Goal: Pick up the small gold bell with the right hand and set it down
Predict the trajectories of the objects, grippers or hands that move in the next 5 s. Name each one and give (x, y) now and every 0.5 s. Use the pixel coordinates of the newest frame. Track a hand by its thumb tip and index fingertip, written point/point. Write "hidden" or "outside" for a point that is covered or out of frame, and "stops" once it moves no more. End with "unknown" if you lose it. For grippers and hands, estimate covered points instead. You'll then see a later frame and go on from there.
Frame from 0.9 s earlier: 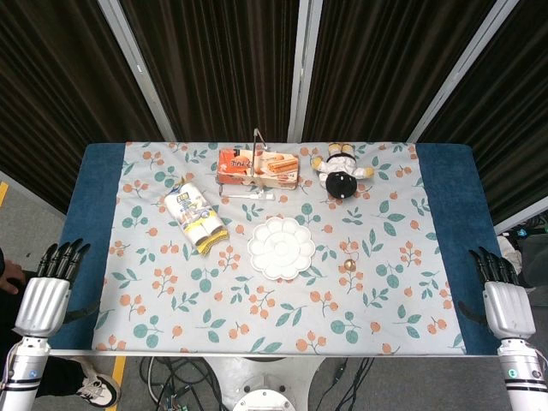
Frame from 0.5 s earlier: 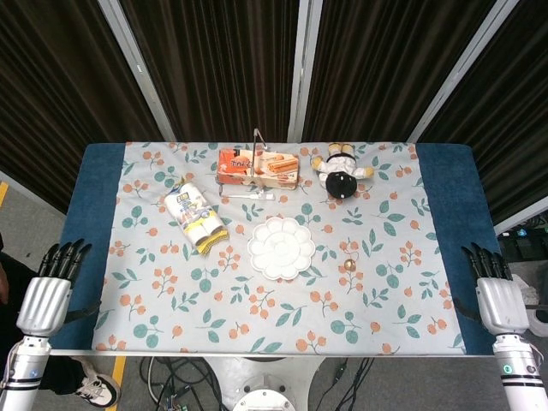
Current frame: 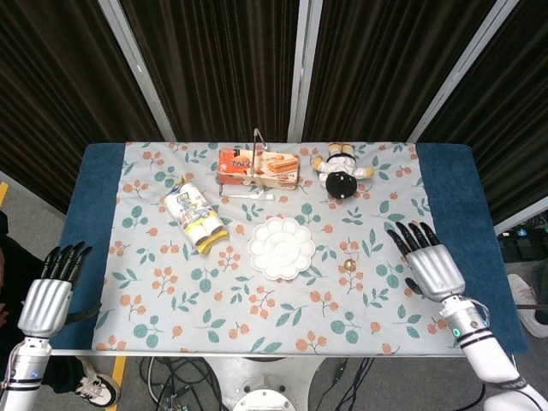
left robot hand: (101, 304)/(92, 247) (98, 307)/(87, 248) (96, 308)/(84, 249) stops
right robot hand: (407, 279)/(388, 230) (368, 278)/(344, 236) (361, 273)/(343, 243) (356, 268)/(343, 248) (355, 266)/(344, 251) (353, 264)/(344, 253) (353, 263)/(345, 254) stops

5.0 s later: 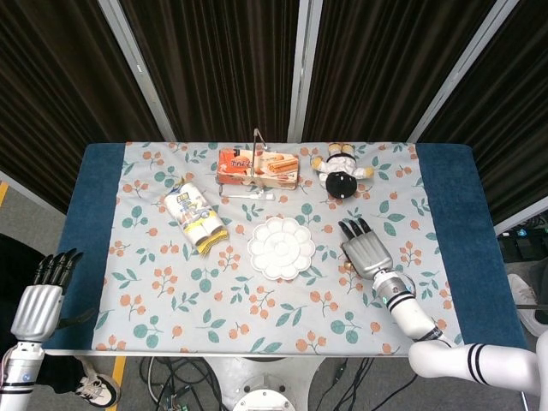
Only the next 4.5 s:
small gold bell: (349, 265) (351, 262) (365, 234) (374, 235) (383, 246) hidden hidden hidden (373, 266) (373, 266)
left robot hand: (95, 309)/(83, 253) (96, 309)/(84, 253) (101, 309)/(91, 253) (104, 310)/(94, 253) (104, 310)/(94, 253) (102, 311)/(91, 254) (100, 311)/(89, 254) (99, 311)/(89, 254) (99, 310)/(88, 253) (98, 308)/(86, 250)
right robot hand: (352, 260)/(348, 256) (355, 258)/(351, 253) (372, 235)/(369, 229) (383, 235)/(379, 229) (388, 243)/(384, 237) (379, 256)/(375, 251) (373, 261)/(369, 256) (373, 262)/(367, 252) (386, 267)/(374, 232) (431, 271)/(423, 216)

